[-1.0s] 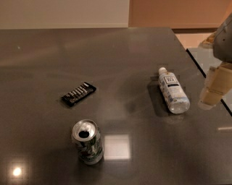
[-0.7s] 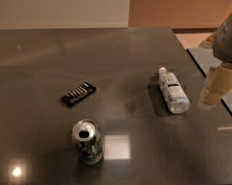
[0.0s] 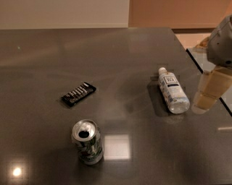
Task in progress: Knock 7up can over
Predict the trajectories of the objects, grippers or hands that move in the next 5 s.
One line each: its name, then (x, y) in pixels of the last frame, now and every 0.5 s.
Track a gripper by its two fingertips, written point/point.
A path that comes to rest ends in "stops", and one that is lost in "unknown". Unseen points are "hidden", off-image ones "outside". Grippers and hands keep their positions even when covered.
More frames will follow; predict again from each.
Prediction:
green and white 7up can: (88, 142) (88, 142) (88, 142) (88, 142) (88, 142) (88, 142) (88, 142) (88, 142) (88, 142) (91, 137) (100, 125)
robot gripper: (197, 111)/(192, 49) (172, 125)/(164, 65) (152, 139)/(142, 76) (136, 150)/(125, 84) (124, 160)/(112, 91) (113, 168)/(102, 97) (104, 176)/(93, 102) (95, 173)/(86, 109) (83, 156)/(79, 124) (85, 149)/(82, 119) (93, 135)/(91, 107)

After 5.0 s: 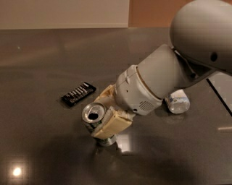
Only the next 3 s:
green and white 7up can: (100, 125) (116, 115) (129, 111) (134, 112) (135, 113) (128, 115) (113, 117)
robot gripper: (93, 135)/(91, 107) (109, 125)/(106, 99) (122, 123)/(118, 97) (128, 124)/(123, 98) (130, 126)/(125, 100) (129, 134)/(124, 99) (129, 150)/(123, 88)

